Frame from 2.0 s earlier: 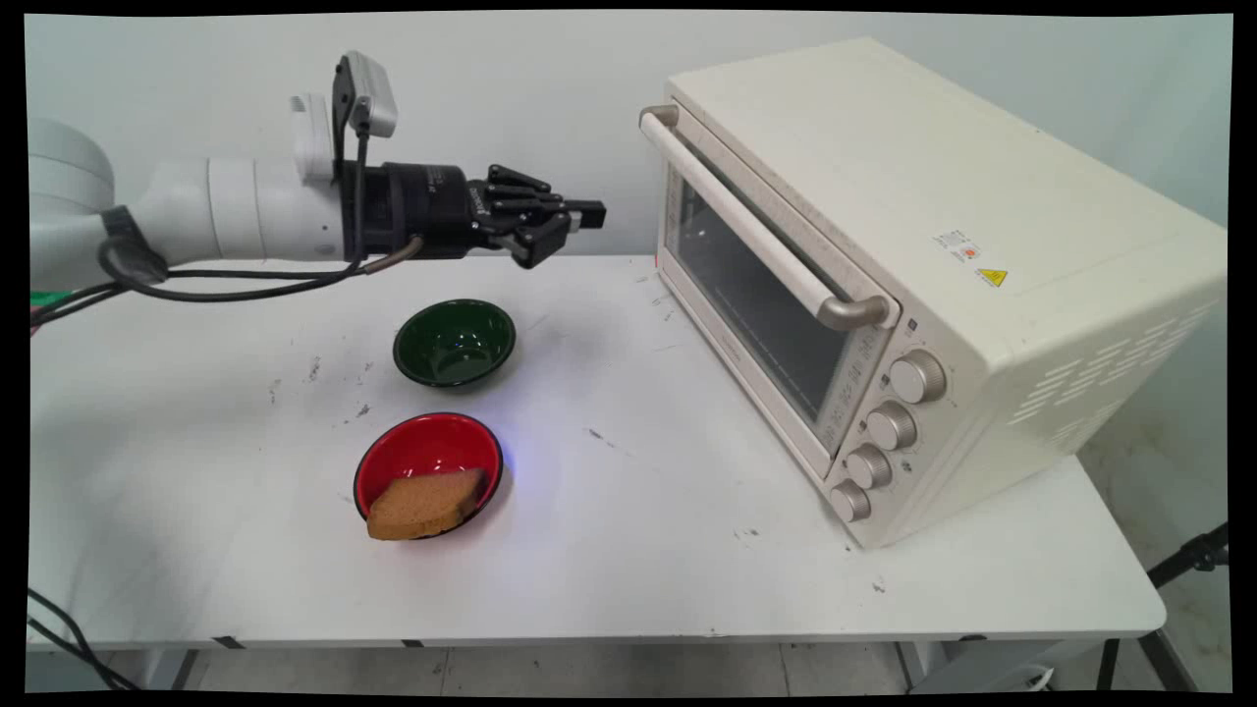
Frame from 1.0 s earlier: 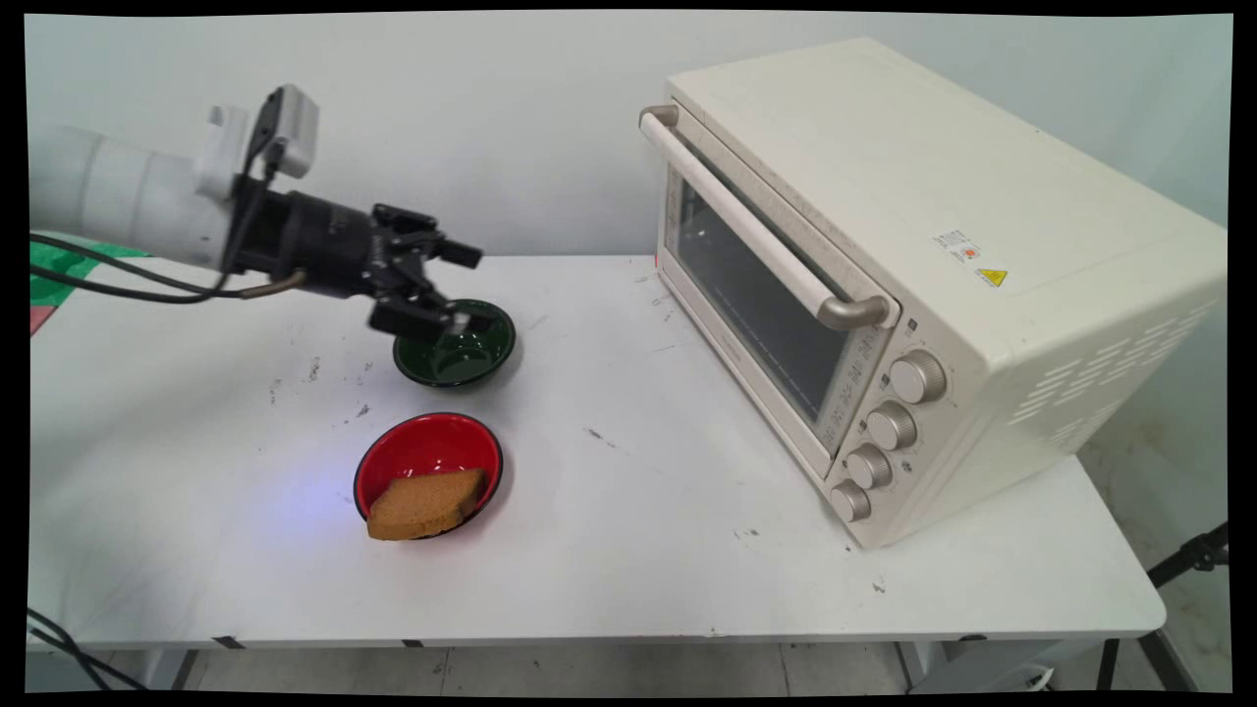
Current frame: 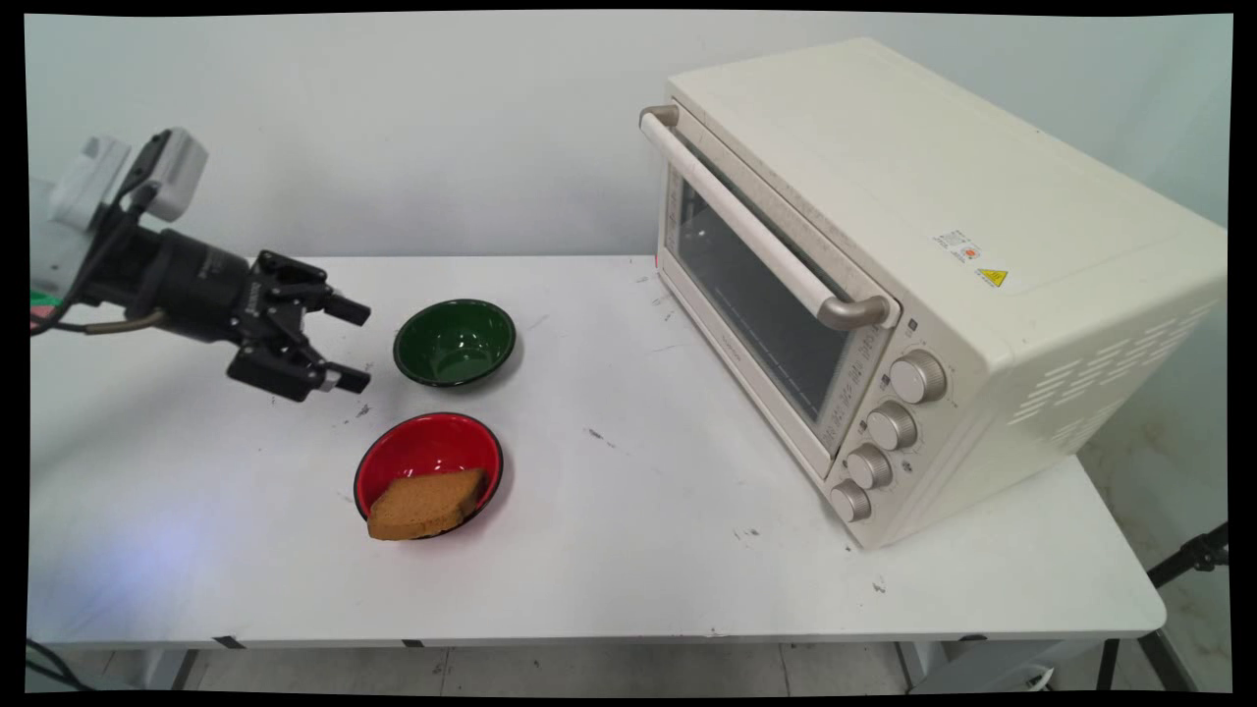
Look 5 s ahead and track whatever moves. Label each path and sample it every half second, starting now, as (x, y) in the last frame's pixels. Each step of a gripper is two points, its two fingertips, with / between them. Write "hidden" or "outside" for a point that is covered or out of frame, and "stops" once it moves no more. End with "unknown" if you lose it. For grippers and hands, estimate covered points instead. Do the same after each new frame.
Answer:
black robot gripper: (367, 383)/(367, 316) (359, 398)/(359, 329) (371, 401)/(367, 332) (422, 346)/(411, 281) (505, 252)/(478, 191) (591, 212)/(567, 165) (676, 180)/(659, 150) (728, 184)/(708, 159) (749, 192)/(731, 173) (747, 197)/(741, 190) (733, 212)/(727, 204)

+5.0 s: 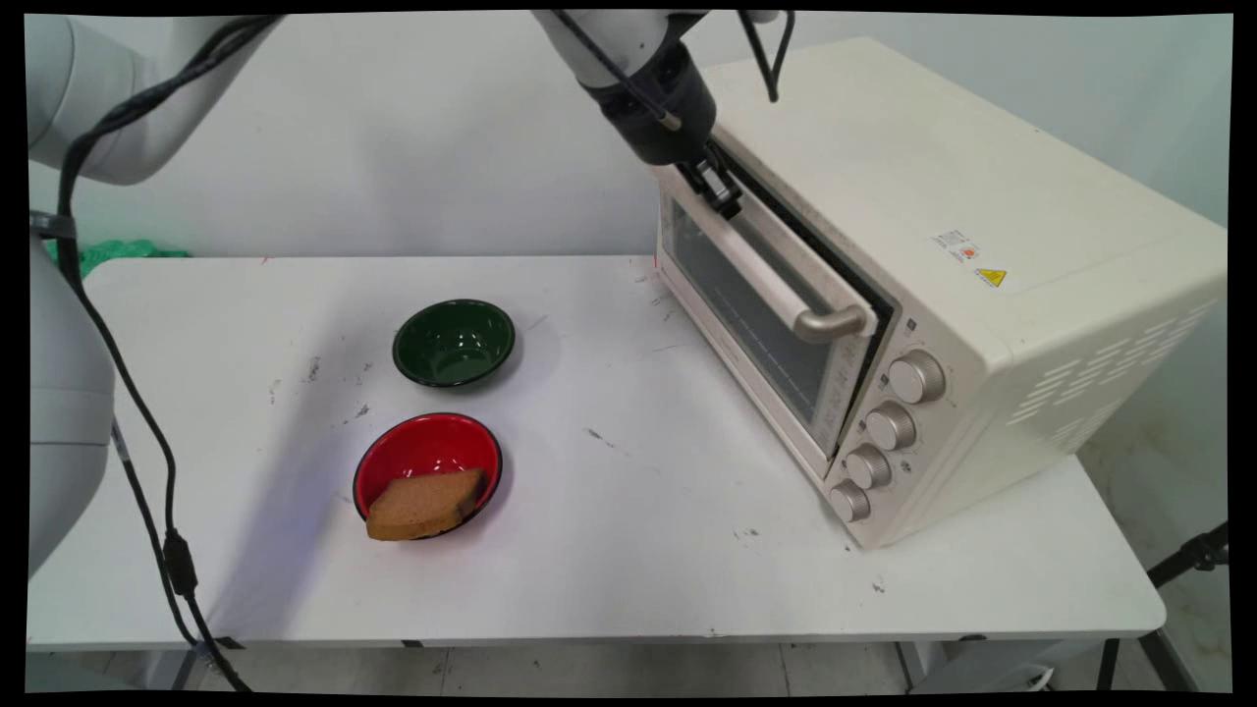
cream oven door with glass window: (746, 287) (725, 300) (698, 318) (676, 335) (662, 348) stops
black robot gripper: (733, 212)/(727, 204) (692, 246)/(686, 239) (644, 284)/(640, 274) (600, 311)/(596, 301) (556, 336)/(552, 328) (530, 349)/(528, 339) (489, 334)/(489, 324) (504, 306)/(504, 296) (515, 301)/(515, 292) (536, 298)/(536, 287) (558, 300)/(558, 289)

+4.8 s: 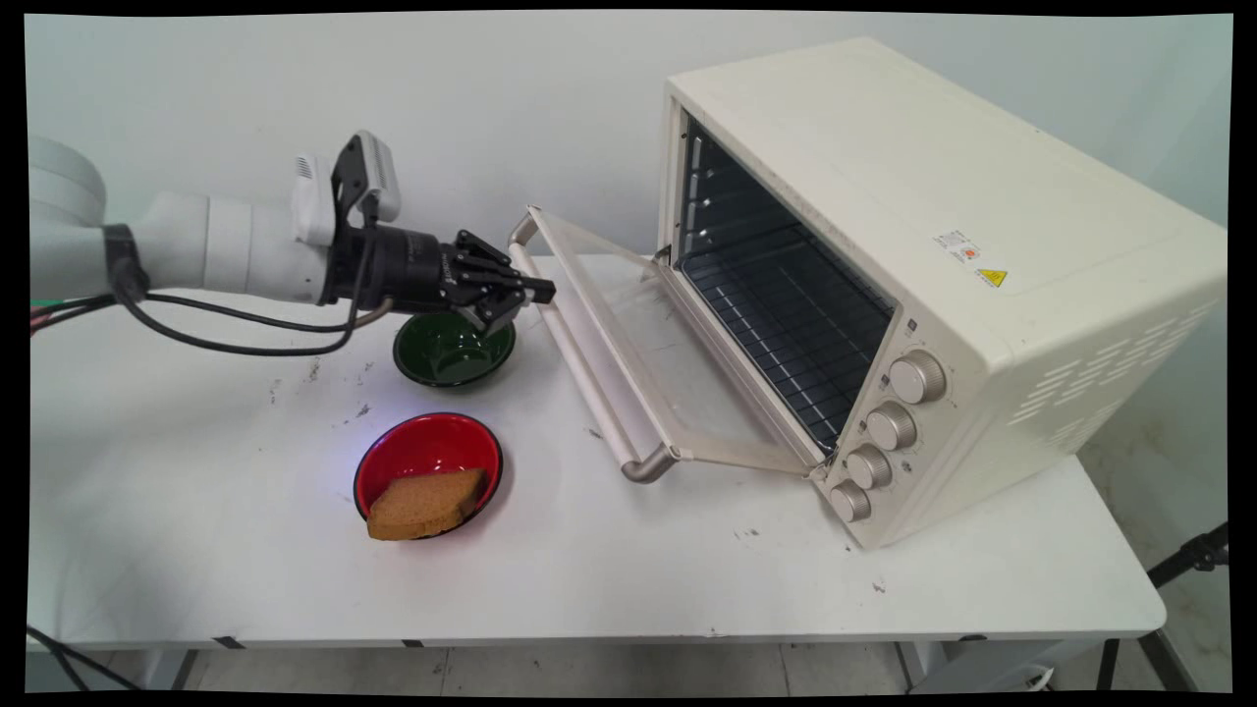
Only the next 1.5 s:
black robot gripper: (552, 297)/(552, 285) (567, 306)/(567, 296) (566, 316)/(566, 306) (558, 329)/(558, 318)

